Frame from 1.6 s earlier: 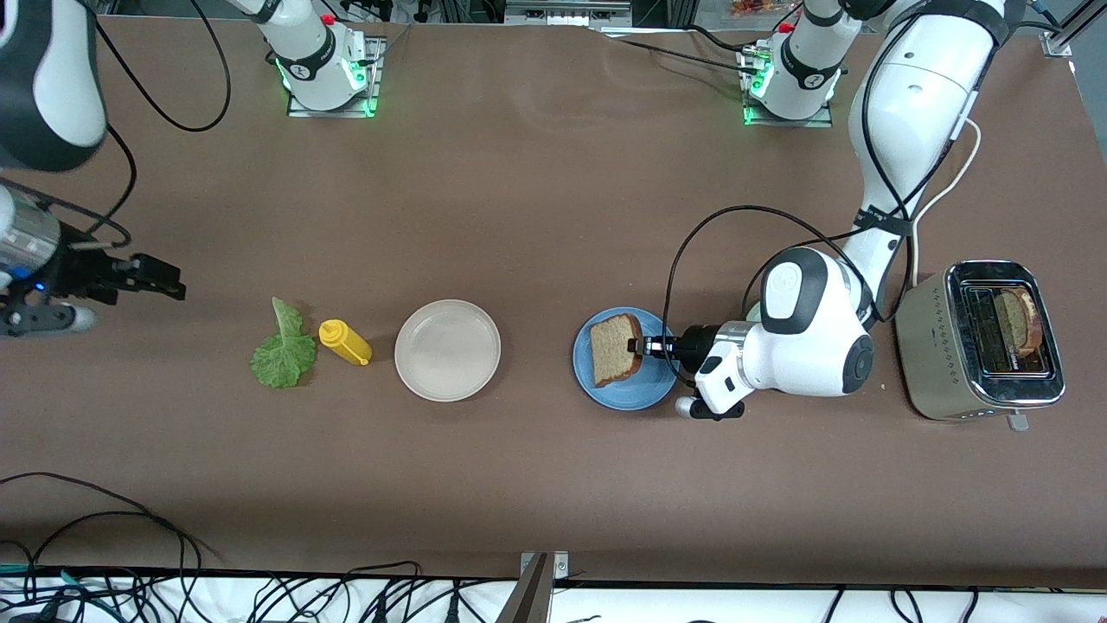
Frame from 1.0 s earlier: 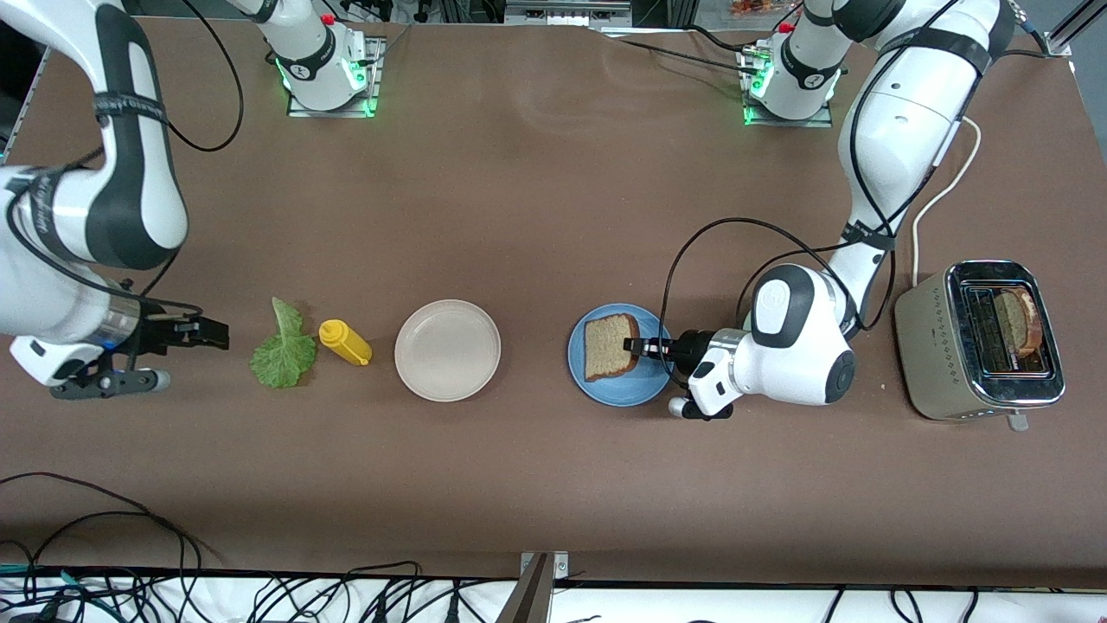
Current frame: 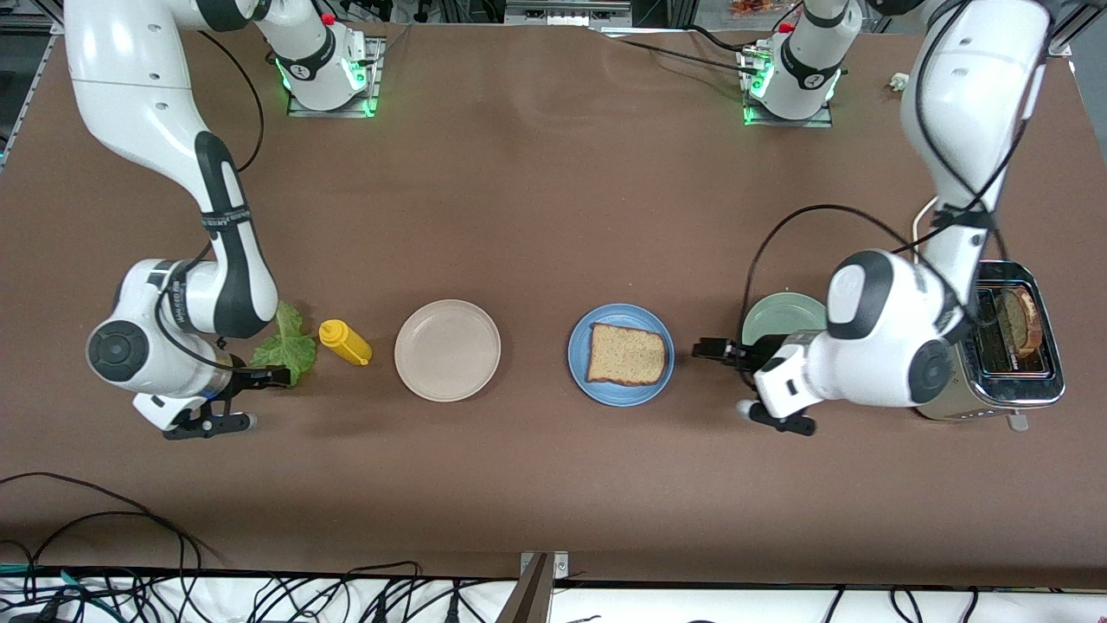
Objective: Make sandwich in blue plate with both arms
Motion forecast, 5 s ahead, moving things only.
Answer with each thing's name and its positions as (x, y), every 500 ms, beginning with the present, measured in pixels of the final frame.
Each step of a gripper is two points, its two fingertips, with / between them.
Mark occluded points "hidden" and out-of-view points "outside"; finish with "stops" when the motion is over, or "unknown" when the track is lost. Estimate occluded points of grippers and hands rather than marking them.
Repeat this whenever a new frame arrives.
green lettuce leaf: (285, 350) (288, 346) (291, 341) (287, 327) (272, 304) (297, 267) (390, 236) (498, 244) (569, 267) (600, 290) (612, 294)
robot's left gripper: (693, 349)/(733, 362) (802, 340)/(856, 356) (890, 272)/(955, 294) (910, 241)/(979, 266) (907, 225)/(979, 246) (913, 201)/(987, 217) (915, 188)/(987, 194) stops
robot's right gripper: (228, 390)/(278, 384) (262, 377)/(307, 372) (281, 372)/(304, 368) (286, 364)/(290, 363) (274, 342)/(277, 340) (284, 300)/(288, 299) (385, 276)/(389, 275) (491, 285)/(494, 286) (563, 297)/(566, 298) (570, 321)/(572, 323) (589, 314)/(591, 316)

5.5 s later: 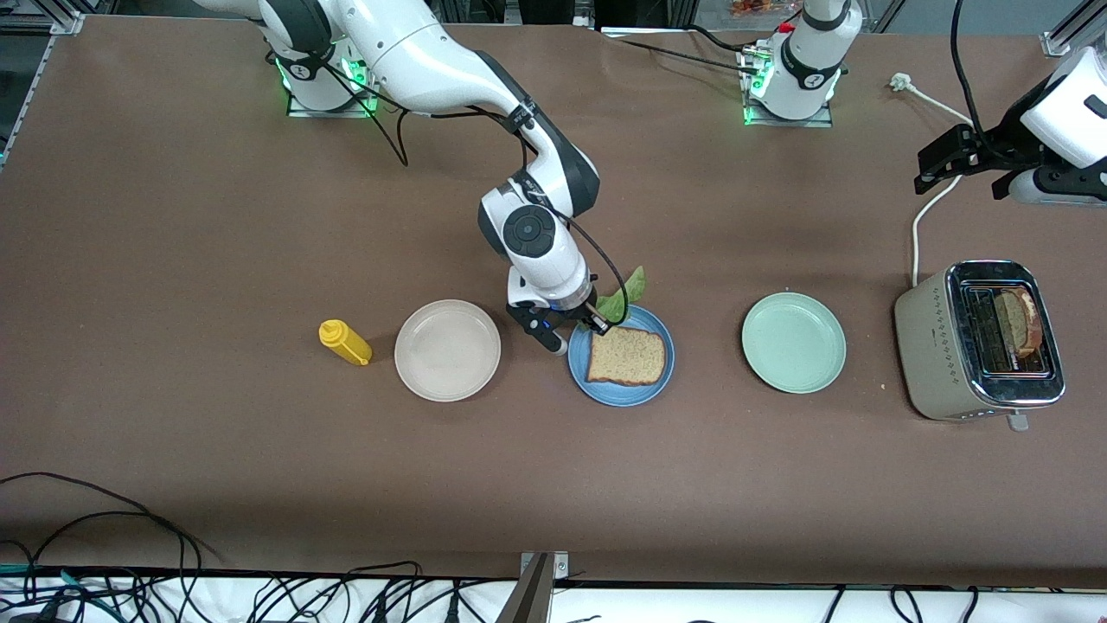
green lettuce leaf: (617, 299) (622, 290) (595, 318) (599, 322) (604, 323) (610, 325) (611, 336) (598, 343) (590, 347) stops
robot's right gripper: (590, 326)/(593, 327) (595, 316)/(598, 318) (561, 349)/(563, 351) (571, 347)/(574, 349) (577, 348)/(580, 350) (579, 347)/(583, 350) (561, 333)/(586, 355) (535, 320)/(573, 347) (526, 327)/(569, 347) (517, 335)/(561, 351) (527, 334)/(571, 348)

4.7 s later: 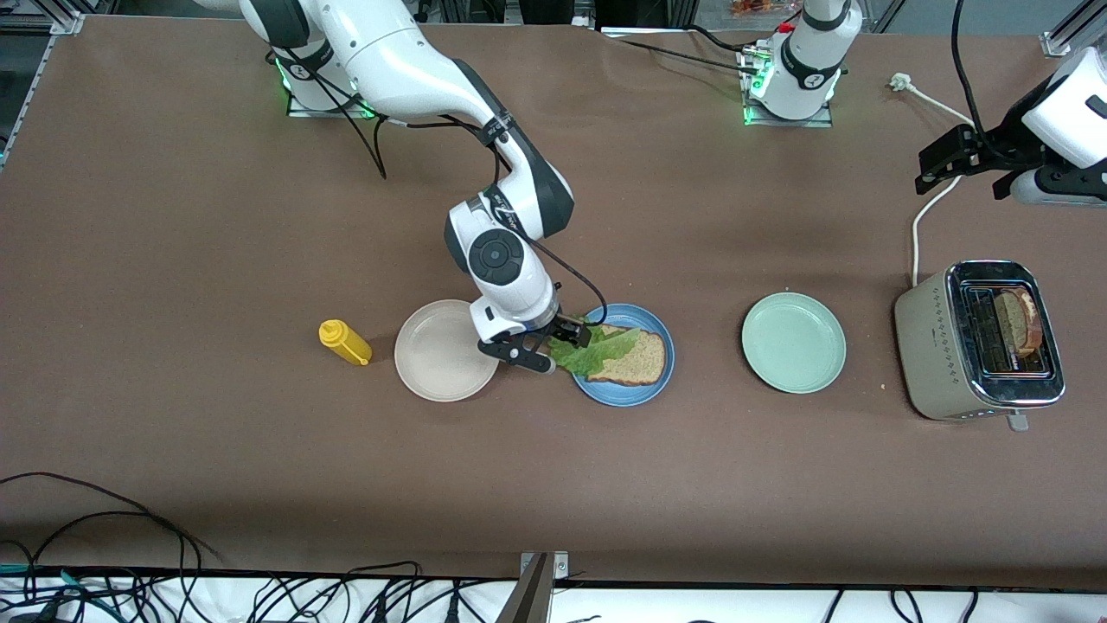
robot's right gripper: (531, 331)/(574, 345) (527, 333)/(571, 348) (491, 344)/(538, 355) (437, 343)/(490, 341) (371, 340)/(423, 322) (321, 315)/(365, 277) (249, 322)/(273, 268) (254, 338)/(261, 284) (288, 352)/(288, 302) (330, 358)/(328, 313) (350, 362)/(348, 317)

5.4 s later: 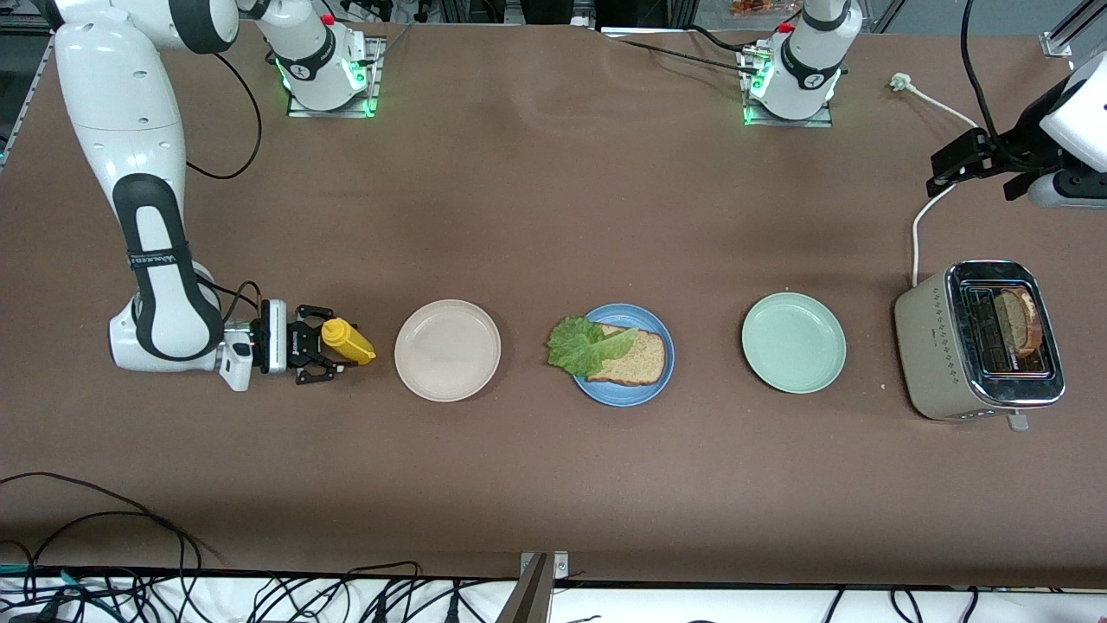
yellow mustard bottle: (348, 341) (362, 344) (388, 338) (434, 319) (462, 308) (497, 307) (498, 327) (482, 353) (478, 361) (480, 360) (438, 369)
robot's right gripper: (354, 363)/(353, 328) (367, 361)/(367, 344) (366, 340)/(368, 331) (395, 321)/(397, 311) (431, 308)/(433, 299) (470, 314)/(469, 306) (468, 335)/(466, 327) (446, 365)/(445, 357) (444, 368)/(444, 360) (448, 366)/(448, 358) (413, 376)/(417, 367)

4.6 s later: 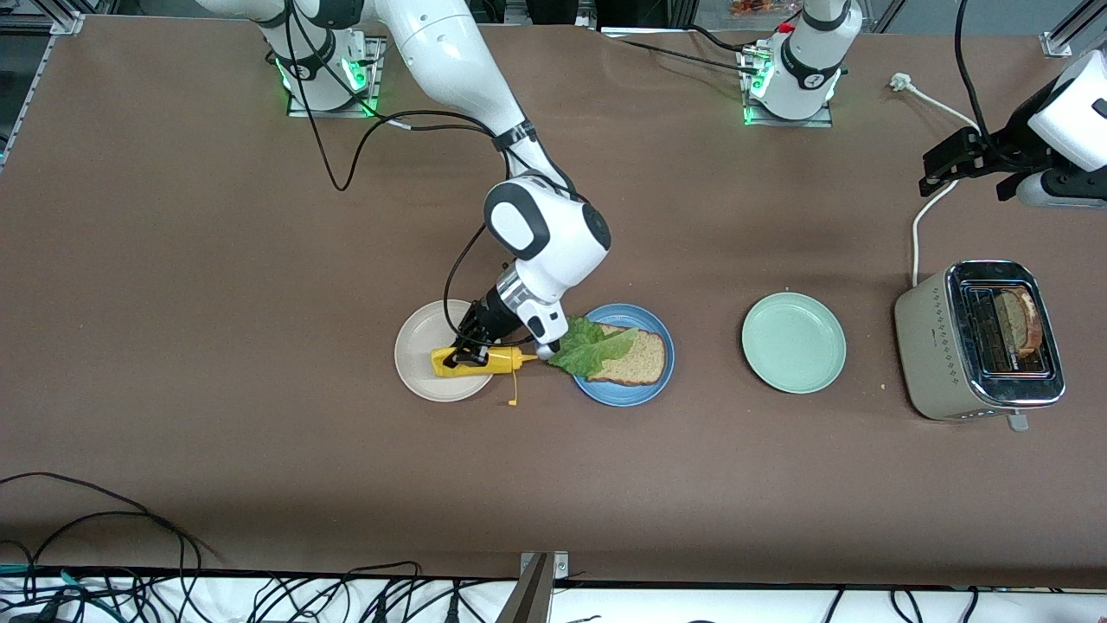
yellow mustard bottle: (481, 360) (427, 371) (436, 366) (389, 359) (352, 354) (363, 352) stops
robot's right gripper: (447, 366)/(447, 358) (403, 377)/(406, 368) (403, 368)/(406, 358) (373, 370)/(373, 360) (349, 361)/(348, 353) (371, 357)/(369, 349) (366, 366)/(361, 345) (326, 388)/(320, 342) (250, 390)/(254, 338) (215, 352)/(239, 302) (176, 301)/(225, 260)

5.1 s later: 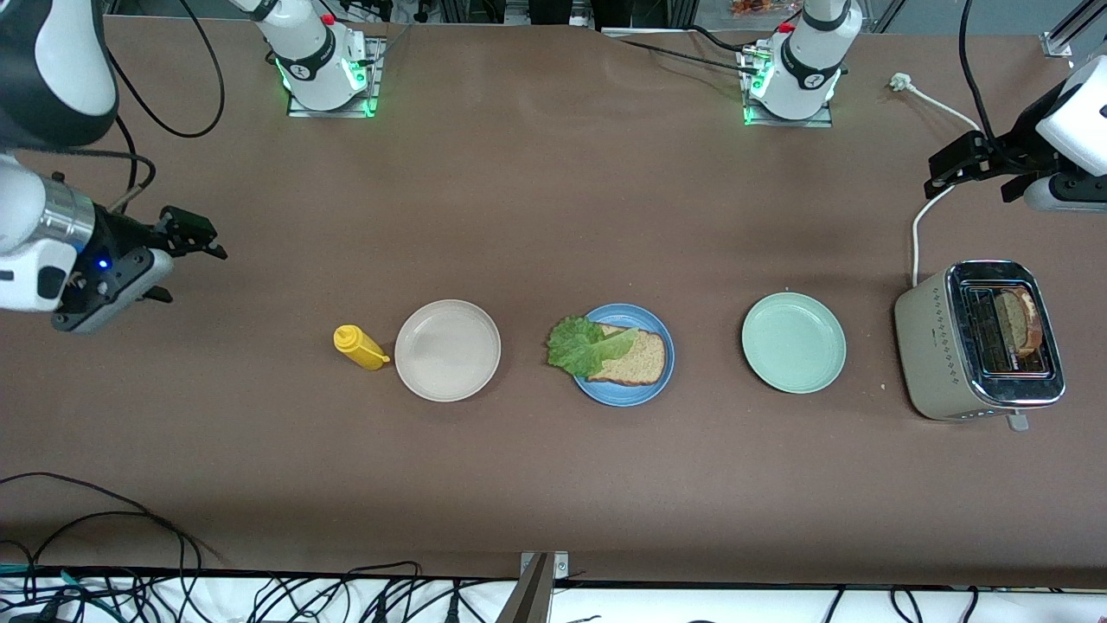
robot's left gripper: (930, 191)/(1001, 194) (930, 191)/(1001, 194) (929, 191)/(1000, 194) (929, 191)/(1000, 194) (929, 191)/(1000, 194) (947, 218)/(1017, 218) (1009, 279)/(1070, 271) (1028, 317)/(1088, 311) (1005, 325)/(1062, 321) (1011, 322)/(1036, 320) (1023, 319)/(1031, 318)
robot's right gripper: (169, 295)/(220, 255) (151, 242)/(215, 215) (113, 227)/(186, 212) (61, 218)/(134, 211) (30, 211)/(110, 208) (37, 214)/(117, 210) (41, 220)/(120, 217) stops

